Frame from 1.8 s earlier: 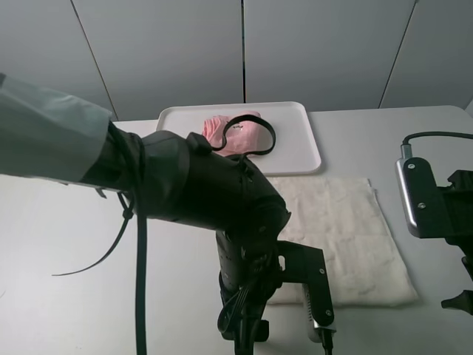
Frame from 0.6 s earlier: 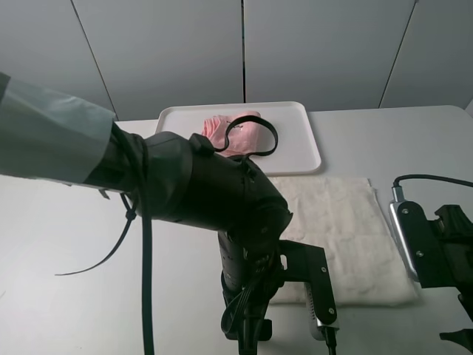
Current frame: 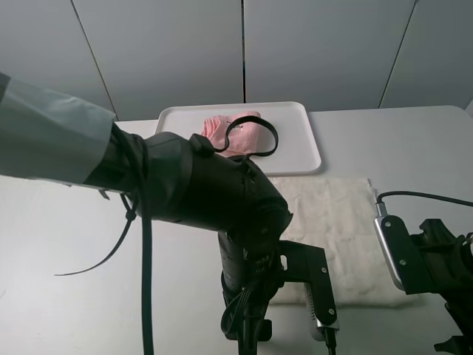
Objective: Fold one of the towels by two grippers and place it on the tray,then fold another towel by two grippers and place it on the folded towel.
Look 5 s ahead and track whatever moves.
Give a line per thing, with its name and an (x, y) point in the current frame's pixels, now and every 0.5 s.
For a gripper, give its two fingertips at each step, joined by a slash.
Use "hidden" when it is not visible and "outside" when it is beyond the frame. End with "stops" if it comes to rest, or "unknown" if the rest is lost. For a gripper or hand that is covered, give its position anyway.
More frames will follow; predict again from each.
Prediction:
left gripper: (270, 331)/(265, 291) (269, 331)/(265, 291) (269, 331)/(264, 291) (268, 331)/(263, 291) (267, 331)/(263, 291) (266, 331)/(262, 291) (265, 331)/(262, 291) (265, 328)/(262, 291) (266, 312)/(265, 290) (267, 297)/(267, 290) (268, 293)/(268, 289)
right gripper: (438, 283)/(435, 347) (435, 285)/(431, 348) (433, 286)/(430, 348) (420, 292)/(417, 353) (418, 293)/(414, 354) (415, 292)/(412, 352) (401, 294)/(399, 323) (391, 297)/(392, 305) stops

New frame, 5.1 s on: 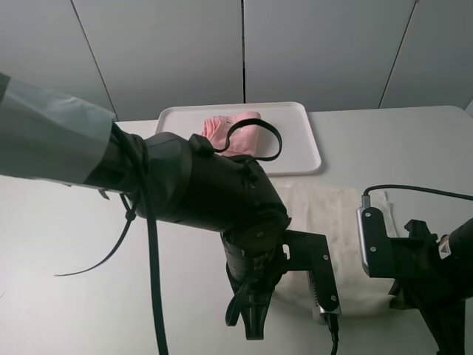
cream towel: (329, 249) (330, 236) (328, 227) (326, 217) (325, 211) stops
left gripper: (268, 293)/(268, 288) (281, 259)/(281, 254) (277, 224)/(278, 220) (273, 189)/(275, 185) (268, 181)/(271, 177) (264, 179)/(266, 176) (262, 193)/(267, 176) (259, 192)/(251, 173) (256, 207)/(224, 188) (257, 216)/(219, 198) (257, 217)/(220, 200)
right gripper: (389, 294)/(390, 303) (392, 264)/(389, 274) (381, 250)/(378, 257) (370, 235)/(368, 241) (360, 217)/(360, 222) (351, 197)/(352, 203) (355, 185)/(364, 198) (357, 178)/(368, 200) (370, 179)/(420, 188) (382, 187)/(446, 192) (375, 201)/(435, 205)

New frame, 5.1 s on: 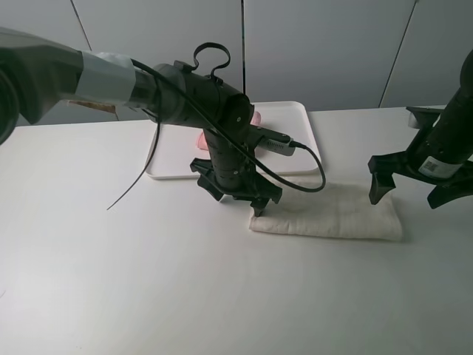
cream towel: (324, 209) (324, 209) (324, 209) (324, 209) (324, 209) (325, 209) (322, 207) (309, 203) (298, 201) (289, 201) (285, 200)
right gripper: (372, 204)/(432, 208) (364, 215)/(419, 217) (367, 218)/(410, 218) (364, 213)/(398, 215) (363, 214)/(395, 216) (371, 214)/(376, 213) (365, 207)/(369, 206) (332, 186)/(338, 187) (311, 178)/(316, 180) (295, 180)/(300, 183) (288, 177)/(293, 180)

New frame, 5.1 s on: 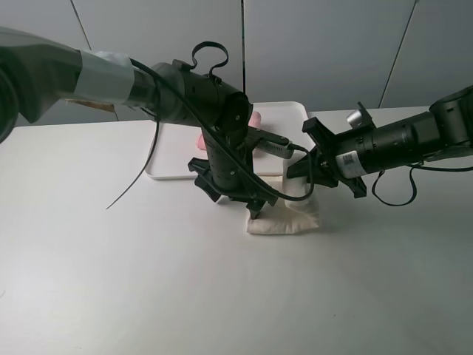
cream towel: (285, 200) (281, 201) (276, 201) (272, 201) (271, 201) (270, 202) (270, 202) (270, 202) (267, 199) (264, 196) (268, 168)
left gripper: (253, 219)/(216, 202) (249, 218)/(213, 200) (236, 193)/(198, 177) (223, 168)/(183, 154) (217, 162)/(178, 147) (216, 163)/(176, 148) (215, 164)/(176, 148) (213, 165)/(175, 149) (212, 167)/(174, 150) (211, 169)/(173, 152) (208, 173)/(171, 154)
right gripper: (287, 175)/(292, 177) (276, 180)/(282, 183) (276, 179)/(281, 183) (275, 178)/(281, 183) (265, 179)/(276, 189) (258, 160)/(283, 184) (280, 181)/(313, 198) (281, 195)/(309, 206) (278, 193)/(299, 201) (275, 190)/(288, 195) (278, 162)/(286, 164)

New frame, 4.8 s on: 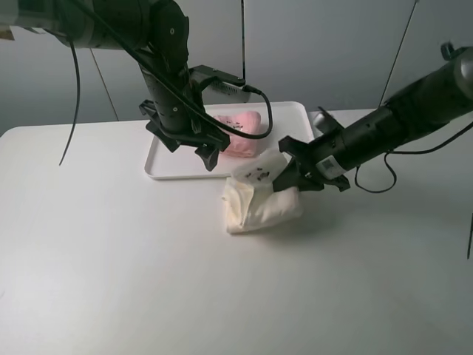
cream towel: (262, 194) (281, 114) (247, 63) (239, 82) (231, 101) (228, 111) (229, 116) stops
left gripper: (210, 171)/(172, 152) (205, 179)/(169, 158) (200, 192)/(166, 170) (200, 192)/(166, 170) (200, 192)/(166, 170) (197, 186)/(163, 163) (193, 176)/(159, 151) (167, 166)/(136, 144) (101, 156)/(81, 144) (48, 195)/(43, 188) outside
right gripper: (273, 188)/(282, 190) (288, 107)/(294, 108) (257, 53)/(263, 55) (247, 73)/(253, 75) (238, 92)/(243, 96) (242, 96)/(256, 100) (255, 90)/(283, 95) (279, 93)/(319, 96) (321, 113)/(370, 110) (375, 182)/(422, 192) (433, 203)/(456, 216)

